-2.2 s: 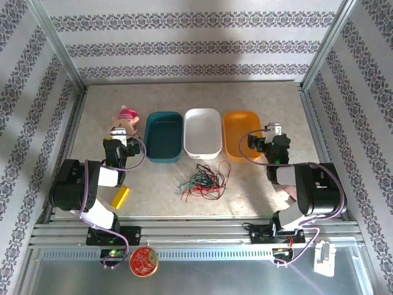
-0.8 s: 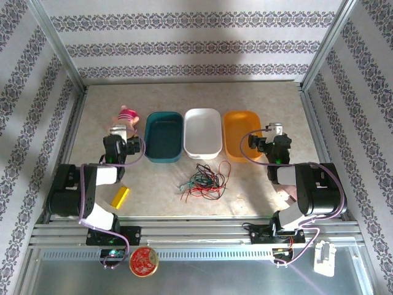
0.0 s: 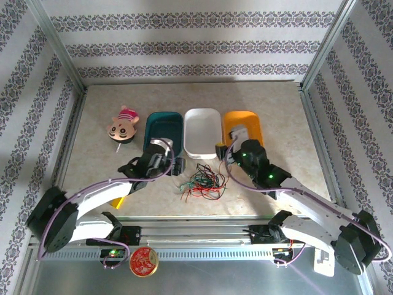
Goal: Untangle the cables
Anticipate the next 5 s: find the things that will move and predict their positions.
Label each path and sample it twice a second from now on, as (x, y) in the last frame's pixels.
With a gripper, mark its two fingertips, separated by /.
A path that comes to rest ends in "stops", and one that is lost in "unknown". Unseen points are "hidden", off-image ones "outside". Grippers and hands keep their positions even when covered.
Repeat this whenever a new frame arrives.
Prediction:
red cable: (211, 184) (211, 184) (211, 184) (211, 184) (211, 183) (213, 180) (219, 169) (225, 158) (234, 149) (237, 152) (232, 165)
red cable: (204, 189) (204, 189) (204, 189) (205, 189) (205, 190) (206, 188) (209, 188) (212, 187) (215, 186) stops
left gripper: (154, 162)/(180, 171) (174, 168)/(197, 179) (180, 171)/(198, 182) (184, 173)/(197, 183) (191, 175)/(196, 180) (192, 174)/(194, 176) stops
right gripper: (220, 157)/(246, 147) (214, 168)/(230, 154) (212, 170)/(224, 158) (211, 170)/(221, 162) (212, 168)/(216, 165) (215, 163)/(218, 160) (230, 146)/(232, 143) (244, 129)/(246, 126) (257, 111)/(259, 108) (258, 112)/(260, 109) (246, 133)/(249, 131)

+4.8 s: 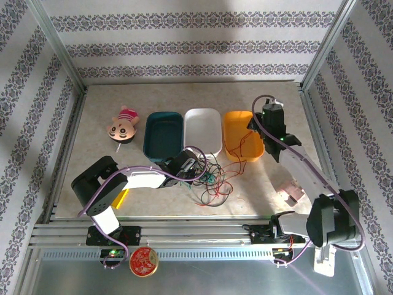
red cable: (232, 165) (232, 166) (232, 164) (233, 163) (233, 163) (233, 163) (233, 163) (234, 162) (237, 155) (243, 141) (247, 134)
right gripper: (249, 129)/(251, 127) (243, 139)/(246, 136) (239, 133)/(251, 137) (236, 141)/(256, 142) (227, 163)/(246, 157) (231, 168)/(243, 164) (235, 173)/(240, 170) (242, 172)/(245, 171) (252, 158)/(254, 156) (261, 126)/(263, 124) (267, 110)/(269, 108)

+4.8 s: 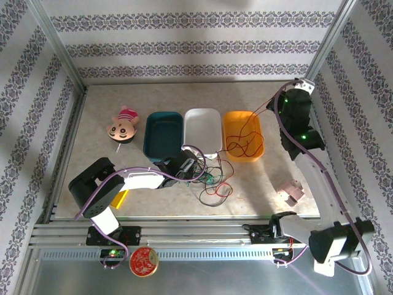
red cable: (247, 133) (247, 136) (247, 139) (247, 141) (246, 142) (244, 142) (244, 142) (249, 140) (247, 141) (244, 141) (240, 140)
red cable: (220, 183) (212, 183) (205, 182) (199, 182) (199, 185) (199, 187) (198, 187) stops
black cable: (213, 187) (206, 187) (199, 187) (194, 187) (197, 186) (198, 187) (198, 187) (197, 187) (198, 188) (200, 189) (201, 189)
black cable: (212, 163) (208, 163) (203, 163) (200, 163) (203, 163) (204, 164) (204, 164) (193, 172) (200, 171) (205, 170) (206, 170)
black cable: (198, 173) (188, 174) (178, 176) (171, 176) (176, 175) (177, 178) (178, 178) (172, 184) (173, 182) stops
green cable: (202, 178) (191, 177) (181, 176) (173, 176) (176, 179) (174, 183) (174, 183) (171, 186) stops
left gripper: (192, 172)/(194, 175) (178, 174)/(180, 176) (164, 175)/(167, 178) (154, 176)/(158, 179) (156, 171)/(168, 179) (179, 166)/(199, 176) (195, 168)/(205, 176) (187, 176)/(192, 179) (191, 173)/(201, 181) (195, 171)/(208, 183) (196, 170)/(211, 182)
right gripper: (267, 108)/(269, 105) (267, 115)/(269, 112) (267, 122)/(269, 119) (266, 127)/(268, 124) (264, 126)/(266, 123) (256, 126)/(258, 124) (256, 126)/(258, 124) (272, 121)/(274, 119) (260, 123)/(262, 120) (249, 125)/(254, 125) (240, 128)/(260, 138)

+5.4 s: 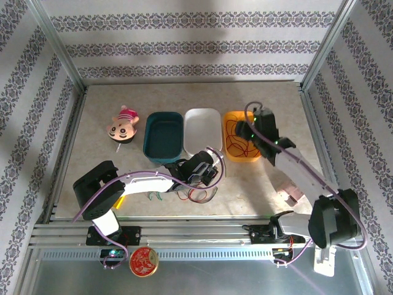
red cable: (196, 189) (196, 189) (196, 189) (196, 189) (205, 183) (219, 171) (230, 156) (244, 140) (261, 128) (270, 118) (253, 119)
black cable: (201, 189) (201, 189) (201, 189) (201, 189) (209, 183) (221, 173) (227, 160) (228, 158) (237, 161) (245, 169) (245, 183)
black cable: (206, 170) (201, 172) (198, 171) (198, 170) (200, 169) (205, 167) (209, 164) (211, 162) (211, 162) (213, 167) (214, 171)
black cable: (173, 180) (173, 180) (173, 180) (173, 180) (173, 182) (172, 185) (172, 187) (171, 187) (169, 191) (168, 195) (168, 195)
green cable: (170, 186) (170, 185) (171, 185) (171, 185) (178, 186) (188, 187) (191, 187) (190, 187) (190, 184) stops
left gripper: (196, 170)/(211, 182) (178, 165)/(202, 174) (159, 165)/(189, 170) (152, 168)/(182, 173) (157, 167)/(184, 175) (169, 168)/(190, 176) (186, 173)/(193, 178) (193, 173)/(196, 176) (193, 174)/(195, 177) (190, 176)/(192, 179) (190, 176)/(192, 179)
right gripper: (237, 132)/(259, 135) (216, 171)/(237, 161) (204, 187)/(219, 174) (200, 193)/(207, 186) (213, 185)/(217, 182) (232, 171)/(235, 169) (243, 156)/(246, 153) (257, 140)/(260, 137) (274, 130)/(276, 128) (281, 122)/(284, 119) (265, 123)/(267, 121)

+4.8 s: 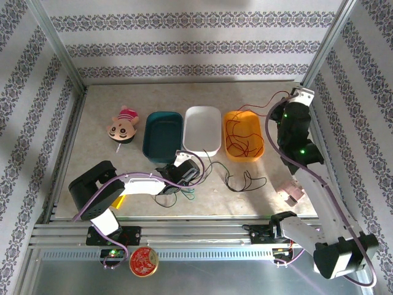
red cable: (259, 112) (245, 129) (239, 138) stops
black cable: (245, 183) (245, 183) (245, 183) (245, 183) (245, 183) (244, 171) (243, 152) (260, 114) (241, 96) (214, 117) (203, 134)
black cable: (214, 171) (214, 171) (214, 171) (214, 171) (214, 171) (215, 170) (217, 167) (218, 157) stops
green cable: (192, 183) (192, 183) (194, 182) (197, 179) (199, 178) (199, 178) (198, 179) (198, 180) stops
right gripper: (271, 117)/(273, 115) (255, 132)/(258, 129) (247, 141)/(251, 141) (243, 139)/(257, 140) (232, 163)/(248, 158) (233, 167)/(243, 160) (246, 146)/(249, 143) (257, 118)/(259, 116) (240, 102)/(242, 100) (216, 111)/(217, 108) (203, 128)/(205, 125)

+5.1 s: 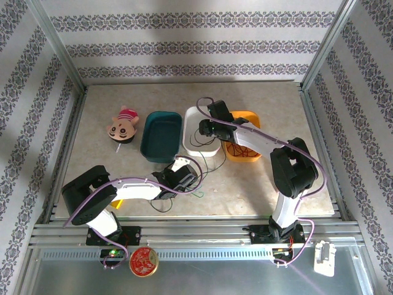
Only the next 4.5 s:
black cable: (216, 159) (216, 159) (216, 159) (220, 153) (234, 128) (232, 112) (233, 112) (239, 120) (234, 131) (235, 118)
right gripper: (201, 132)/(203, 129) (208, 132)/(220, 126) (216, 146)/(226, 140) (222, 146)/(224, 143) (237, 127)/(239, 124) (231, 105)/(233, 102) (230, 104)/(233, 101) (240, 116)/(243, 113) (237, 128)/(240, 126) (238, 113)/(240, 110)

